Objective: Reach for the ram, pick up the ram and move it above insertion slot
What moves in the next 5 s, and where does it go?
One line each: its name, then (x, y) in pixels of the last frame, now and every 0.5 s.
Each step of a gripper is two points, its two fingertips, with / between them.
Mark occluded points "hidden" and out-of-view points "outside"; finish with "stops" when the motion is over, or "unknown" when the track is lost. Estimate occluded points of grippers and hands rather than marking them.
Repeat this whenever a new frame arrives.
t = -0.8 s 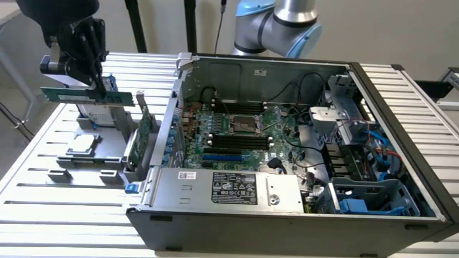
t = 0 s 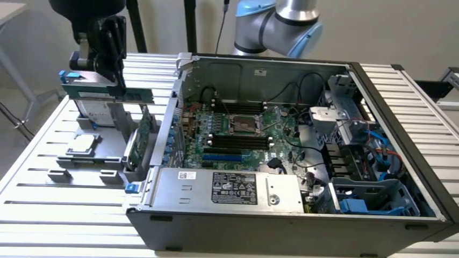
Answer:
green RAM stick: (108, 94) (124, 93) (138, 92) (151, 89) (164, 87) (177, 85) (188, 82) (196, 78) (204, 75) (214, 72) (224, 70)
gripper: (122, 93)/(121, 94) (138, 92)/(137, 94) (153, 91)/(153, 92) (168, 90)/(168, 91) (182, 88)/(182, 90) (193, 85)/(193, 87) (201, 82)/(201, 83) (209, 78)/(209, 79) (217, 75)/(217, 76) (225, 72)/(225, 73) (235, 70)/(235, 71)

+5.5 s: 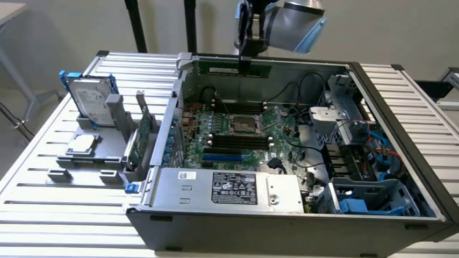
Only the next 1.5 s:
green RAM stick: (235, 70) (241, 68) (244, 68) (245, 67)
gripper: (245, 69)/(246, 70) (252, 69)/(253, 70) stops

